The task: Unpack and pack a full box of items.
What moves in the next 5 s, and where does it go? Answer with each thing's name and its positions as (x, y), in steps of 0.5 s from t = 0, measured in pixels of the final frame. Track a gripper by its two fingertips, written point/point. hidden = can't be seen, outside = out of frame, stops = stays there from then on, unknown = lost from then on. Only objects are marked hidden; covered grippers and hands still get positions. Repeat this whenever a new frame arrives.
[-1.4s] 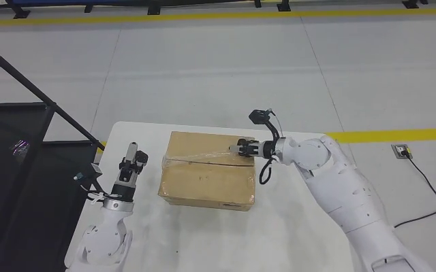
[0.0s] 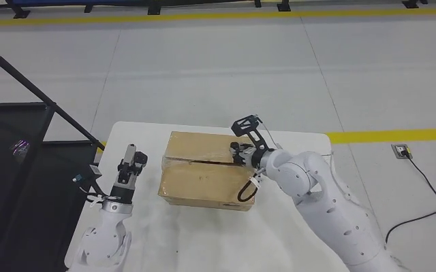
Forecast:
clear packing tape strip: (202, 159) (203, 161) (204, 162) (205, 164) (206, 164) (206, 164) (206, 164) (206, 165) (208, 165) (212, 166) (215, 167)
robot's left gripper: (139, 153)/(131, 146) (155, 149)/(152, 142) (166, 150)/(168, 142) (170, 152)/(173, 143) (171, 152)/(174, 144) (172, 152)/(174, 144) (171, 152)/(172, 144) (154, 149)/(151, 140) (155, 158)/(155, 147) (165, 160)/(165, 150) (167, 161)/(166, 152)
robot's right gripper: (229, 150)/(230, 149) (232, 158)/(232, 158) (235, 160)/(236, 160) (232, 161)/(246, 156) (217, 155)/(248, 146) (206, 157)/(213, 156) (224, 158)/(224, 158) (236, 159)/(236, 159) (224, 160)/(224, 160) (208, 162)/(208, 162) (188, 165)/(188, 165)

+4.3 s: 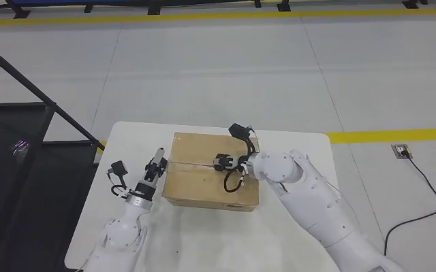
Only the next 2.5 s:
robot's left gripper: (162, 159)/(162, 149) (167, 161)/(167, 152) (164, 160)/(162, 152) (156, 157)/(153, 148) (158, 155)/(154, 146) (154, 154)/(149, 145)
robot's right gripper: (214, 161)/(214, 161) (196, 165)/(196, 165) (182, 166)/(182, 166) (194, 163)/(194, 163) (224, 164)/(224, 164) (247, 162)/(247, 162)

